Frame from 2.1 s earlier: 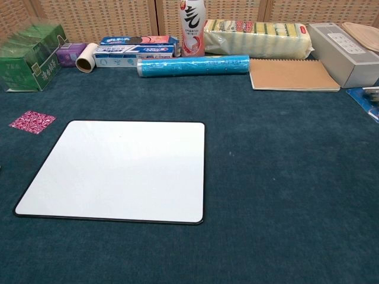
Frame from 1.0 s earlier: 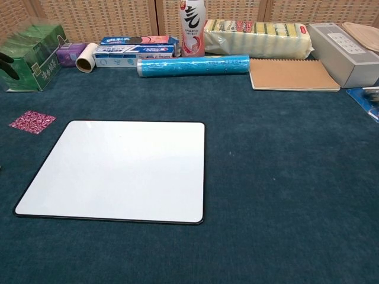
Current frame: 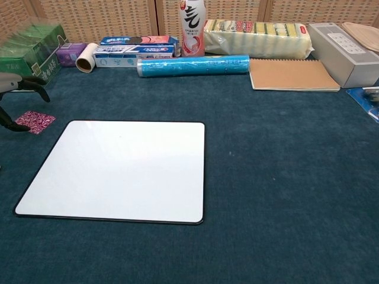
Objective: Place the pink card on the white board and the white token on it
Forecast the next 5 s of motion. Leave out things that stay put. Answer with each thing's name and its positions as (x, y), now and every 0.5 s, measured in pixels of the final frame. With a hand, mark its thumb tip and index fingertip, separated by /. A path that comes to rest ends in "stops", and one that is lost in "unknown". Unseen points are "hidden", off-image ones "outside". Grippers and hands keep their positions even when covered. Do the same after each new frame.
pink patterned card: (33, 122) (33, 122) (33, 122) (33, 122) (34, 121) (35, 120) (33, 120) (40, 113) (82, 123) (113, 147) (116, 151)
silver and black robot hand: (30, 129)/(49, 102) (21, 130)/(39, 103) (29, 133)/(47, 107) (28, 132)/(47, 109) (28, 131)/(46, 108) (30, 130)/(43, 111) (27, 129)/(41, 111) (33, 122)/(47, 104) (74, 133)/(89, 113) (103, 156)/(121, 128) (78, 154)/(112, 101)

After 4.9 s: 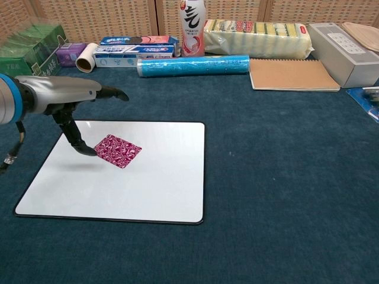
round white token: hidden hidden hidden hidden (0, 168) (0, 168) (5, 163) (35, 142) (85, 146) (101, 146) (108, 146)
silver and black robot hand: (97, 154)/(129, 100) (0, 157)/(44, 105) (0, 180)/(15, 144) (0, 178)/(9, 151) (0, 176)/(5, 158) (0, 175)/(1, 163) (4, 171)/(7, 158) (32, 150)/(42, 135) (82, 154)/(90, 139) (99, 153)/(107, 140) (101, 152)/(119, 124)

